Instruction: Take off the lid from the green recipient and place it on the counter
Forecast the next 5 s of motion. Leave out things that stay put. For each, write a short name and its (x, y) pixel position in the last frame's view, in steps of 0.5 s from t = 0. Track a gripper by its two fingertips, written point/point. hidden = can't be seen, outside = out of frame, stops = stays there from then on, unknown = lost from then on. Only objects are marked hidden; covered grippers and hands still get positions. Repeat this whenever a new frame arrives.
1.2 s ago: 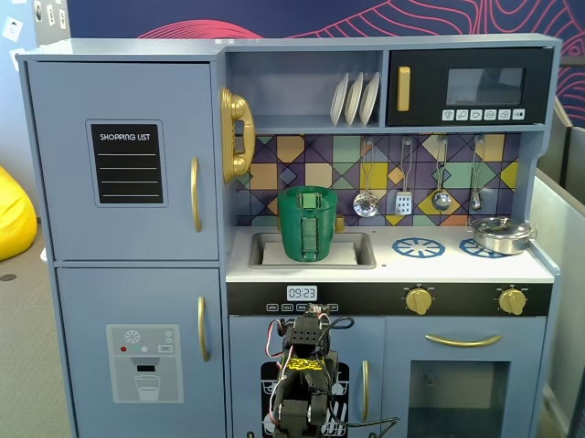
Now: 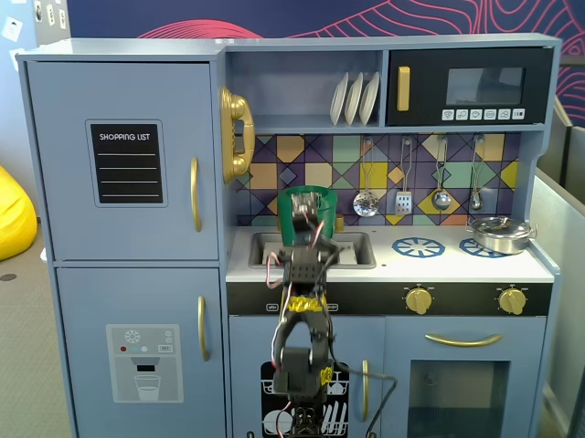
green lid: (307, 198) (307, 198) (307, 198) (307, 198) (307, 198) (307, 198) (307, 188) (360, 194) (407, 211) (417, 238) (417, 255)
black robot gripper: (302, 243)/(314, 243) (291, 215)/(323, 215) (287, 207)/(327, 207) (288, 202)/(327, 202) (294, 201)/(322, 201) (299, 202)/(319, 201) (300, 194)/(319, 192) (346, 199)/(364, 197) (387, 215)/(405, 213) (397, 242)/(416, 241) (396, 256)/(418, 259)

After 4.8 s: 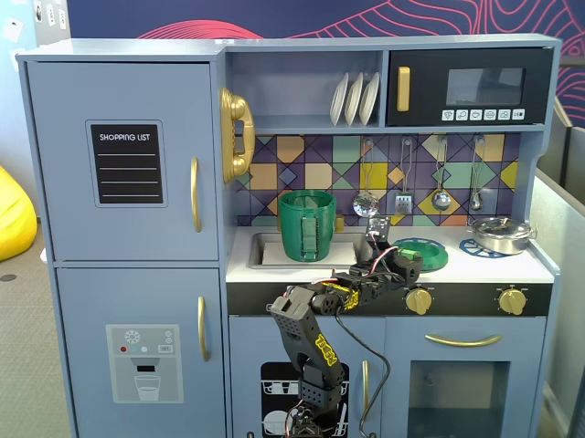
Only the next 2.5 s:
black robot gripper: (399, 256)/(418, 258) (393, 255)/(420, 261) (367, 246)/(387, 251) (318, 308)/(336, 310) (305, 345)/(316, 345) (304, 354)/(314, 354)

